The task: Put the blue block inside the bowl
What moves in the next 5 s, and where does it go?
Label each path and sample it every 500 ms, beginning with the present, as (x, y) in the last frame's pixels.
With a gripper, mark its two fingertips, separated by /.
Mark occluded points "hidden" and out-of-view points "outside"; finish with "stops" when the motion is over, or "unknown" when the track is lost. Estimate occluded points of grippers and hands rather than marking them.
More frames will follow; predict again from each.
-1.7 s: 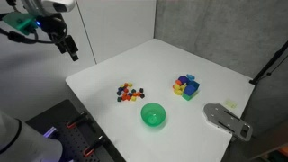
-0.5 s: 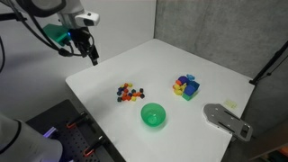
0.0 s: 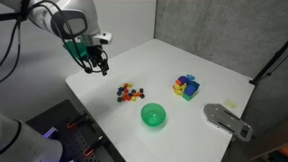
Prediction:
small dark blue block: (119, 99) (119, 99) (119, 99) (119, 99) (119, 99) hidden hidden (119, 99) (119, 99) (121, 98) (124, 95)
gripper: (105, 76)/(96, 68) (111, 87)/(103, 79) (113, 90)/(105, 83) (115, 98)/(109, 89) (118, 104)/(113, 95) (120, 106)/(115, 97) (121, 105)/(116, 97) (120, 103)/(115, 95) (120, 102)/(115, 95) (122, 103)/(117, 96) (122, 101)/(119, 98)

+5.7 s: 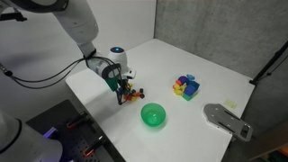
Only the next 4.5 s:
small dark blue block: (128, 92) (132, 86) (141, 94) (150, 106) (152, 116) (147, 115) (143, 113) stops
green plastic bowl: (153, 115) (153, 115) (153, 115) (153, 115) (153, 115) (151, 115) (145, 113) (143, 112) stops
gripper: (126, 95)/(123, 91) (130, 88)/(127, 84) (142, 94)/(139, 90) (151, 108)/(148, 103) (151, 119)/(149, 114) (146, 120)/(144, 116) (141, 115)/(139, 111) (143, 110)/(138, 101) (137, 94)/(131, 85) (127, 77)/(119, 69)

